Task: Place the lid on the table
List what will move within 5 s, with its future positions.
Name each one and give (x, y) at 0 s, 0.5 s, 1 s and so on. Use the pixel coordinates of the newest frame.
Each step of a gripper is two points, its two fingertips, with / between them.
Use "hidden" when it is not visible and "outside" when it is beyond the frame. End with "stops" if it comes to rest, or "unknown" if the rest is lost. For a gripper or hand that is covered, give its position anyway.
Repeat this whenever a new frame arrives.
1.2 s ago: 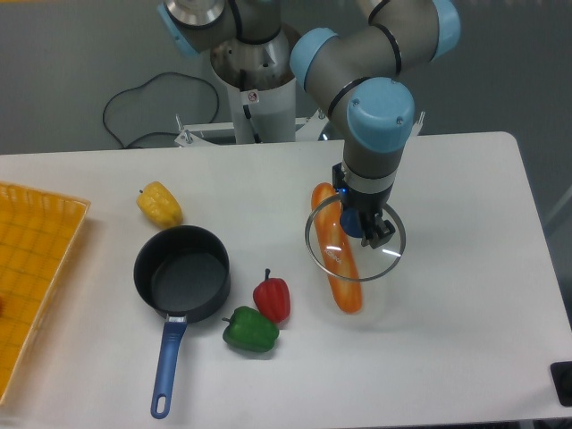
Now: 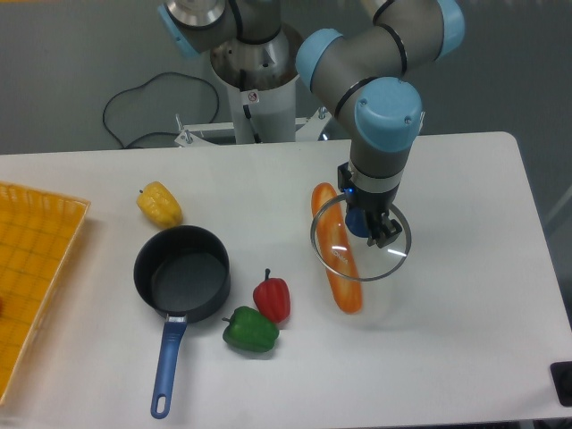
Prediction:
glass lid with blue knob: (361, 237) (377, 240) (405, 244) (412, 246) (415, 249) (414, 253) (413, 255) (412, 259) (411, 264) stops
gripper: (371, 240)/(353, 214) (388, 244)/(371, 217) (418, 249)/(401, 222) (421, 252)/(405, 225) (426, 255)/(410, 229) (425, 260)/(410, 234) (424, 261)/(408, 236) (421, 265)/(405, 239) (422, 271)/(407, 245) stops

